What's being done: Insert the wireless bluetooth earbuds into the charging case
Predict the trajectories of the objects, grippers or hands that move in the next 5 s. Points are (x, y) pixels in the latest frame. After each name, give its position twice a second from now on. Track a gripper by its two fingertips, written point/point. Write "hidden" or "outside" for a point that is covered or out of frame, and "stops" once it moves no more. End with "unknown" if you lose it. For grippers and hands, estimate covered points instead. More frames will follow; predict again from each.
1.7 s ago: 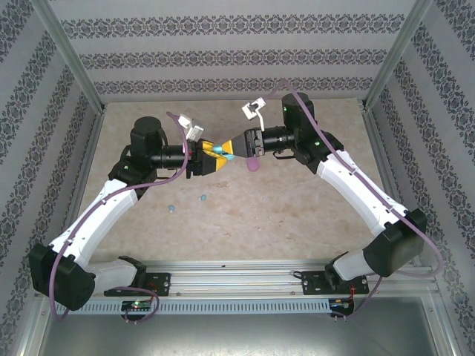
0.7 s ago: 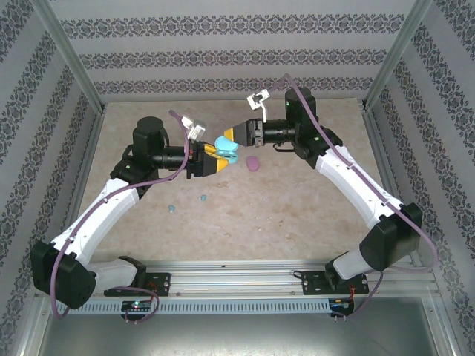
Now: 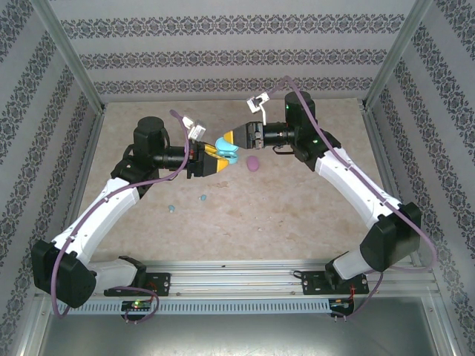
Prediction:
blue charging case: (226, 151) (223, 153) (220, 155) (217, 156) (216, 155) (214, 151) (215, 147) (215, 149) stops
robot's left gripper: (226, 157)/(227, 162) (219, 157)/(221, 163) (215, 156)/(217, 163) (216, 156)/(218, 163) (216, 156)/(217, 162) (215, 153)/(217, 158) (216, 153)/(217, 158) (214, 155)/(216, 164) (212, 151)/(215, 169) (216, 151)/(218, 166) (218, 155)/(219, 167)
robot's right gripper: (224, 138)/(229, 138) (226, 135)/(234, 136) (229, 150)/(238, 146) (226, 163)/(235, 150) (223, 154)/(233, 142) (218, 147)/(226, 140) (214, 144)/(219, 140) (214, 146)/(215, 145) (219, 149)/(220, 147) stops

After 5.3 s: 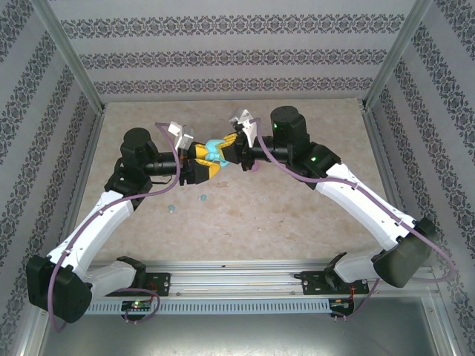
blue charging case: (217, 153) (216, 154) (213, 151) (200, 151) (192, 157) (188, 161) (186, 161) (185, 162) (185, 163) (184, 164) (189, 161)
robot's left gripper: (218, 156)/(220, 167) (218, 159)/(219, 166) (214, 155)/(217, 162) (199, 155)/(203, 161) (191, 162)/(195, 169) (187, 165)/(192, 172) (185, 166)/(190, 173) stops
robot's right gripper: (217, 148)/(218, 146) (214, 152)/(218, 146) (212, 150)/(219, 140) (234, 130)/(244, 130) (199, 181)/(206, 182) (170, 200)/(177, 199) (170, 204)/(177, 202) (169, 206)/(176, 204) (169, 208)/(176, 206) (173, 208)/(177, 207) (194, 193)/(197, 192)

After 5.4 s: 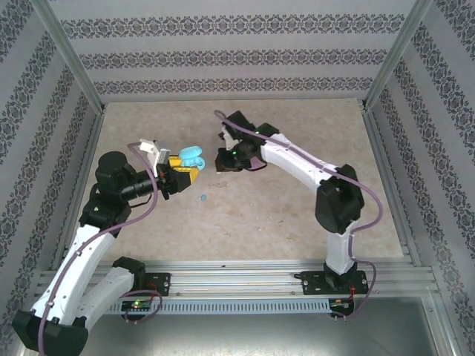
blue charging case: (192, 159) (200, 146) (203, 144) (203, 144) hidden hidden hidden hidden hidden hidden (203, 148)
robot's left gripper: (191, 163)/(196, 170) (199, 149)/(204, 156) (203, 146)/(207, 153) (203, 146)/(208, 154) (204, 147)/(208, 155) stops
robot's right gripper: (219, 170)/(223, 170) (248, 150)/(252, 150) (223, 143)/(227, 142) (206, 147)/(211, 146) (200, 148)/(204, 147) (196, 151)/(205, 148) (195, 151)/(204, 148) (197, 151)/(206, 148) (198, 152)/(209, 149) (196, 152)/(208, 149) (203, 145)/(212, 144)

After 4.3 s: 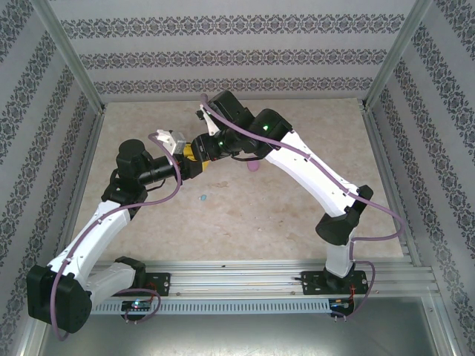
blue charging case: hidden hidden (200, 150) (195, 156) (193, 160) stops
blue earbud: hidden hidden (196, 153) (190, 159) (188, 164) stops
robot's left gripper: (203, 150)/(208, 158) (203, 150)/(208, 157) (200, 153)/(205, 159) (193, 160)/(199, 166) (192, 164)/(197, 170) stops
robot's right gripper: (197, 152)/(209, 149) (196, 150)/(206, 148) (228, 143)/(236, 144) (217, 179)/(222, 181) (204, 196)/(207, 197) (204, 199)/(209, 201) (203, 199)/(208, 201) (202, 198)/(206, 200) stops

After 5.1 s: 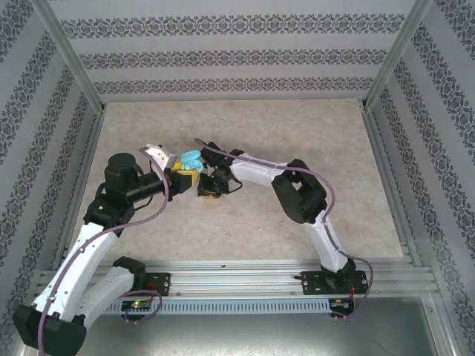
blue charging case: (191, 162) (193, 162) (197, 161) (200, 160) (201, 160) (202, 161) (202, 161) (202, 161) (202, 160) (205, 157) (209, 152)
blue earbud: (186, 166) (189, 167) (192, 165) (195, 163) (196, 164) (197, 164) (197, 164) (197, 164) (197, 163) (200, 160) (204, 154)
blue earbud: hidden hidden hidden hidden hidden hidden hidden hidden (209, 164) (211, 160) (215, 154)
robot's left gripper: (190, 165)/(196, 172) (191, 166)/(197, 173) (197, 163)/(202, 170) (200, 164)/(204, 170) (201, 164)/(205, 171) (201, 165)/(206, 171) (202, 165)/(206, 171) (202, 165)/(206, 171) (202, 165)/(206, 171) (204, 160)/(208, 166) (210, 154)/(214, 160)
robot's right gripper: (202, 196)/(206, 196) (222, 173)/(226, 173) (238, 160)/(241, 159) (225, 155)/(228, 153) (214, 163)/(217, 161) (212, 165)/(215, 162) (209, 167)/(212, 164) (208, 169)/(215, 163) (209, 170)/(216, 163) (232, 138)/(243, 138) (217, 136)/(229, 139)

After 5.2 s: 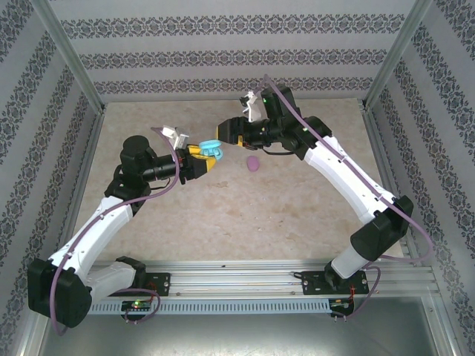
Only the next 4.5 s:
blue charging case: (211, 151) (212, 149) (211, 146) (208, 144) (207, 142) (212, 161) (217, 174) (223, 186) stops
robot's left gripper: (210, 153)/(214, 159) (212, 150)/(215, 155) (212, 144)/(216, 148) (210, 142)/(215, 149) (207, 145)/(216, 158) (180, 149)/(199, 163) (168, 161)/(190, 173) (164, 162)/(188, 173) (140, 154)/(167, 157) (136, 160)/(162, 164)
robot's right gripper: (216, 136)/(228, 140) (215, 139)/(225, 146) (206, 142)/(213, 149) (204, 139)/(209, 146) (204, 137)/(207, 142) (208, 156)/(212, 160) (211, 185)/(217, 187) (223, 185)/(235, 188) (282, 143)/(306, 150) (320, 163)/(346, 169)

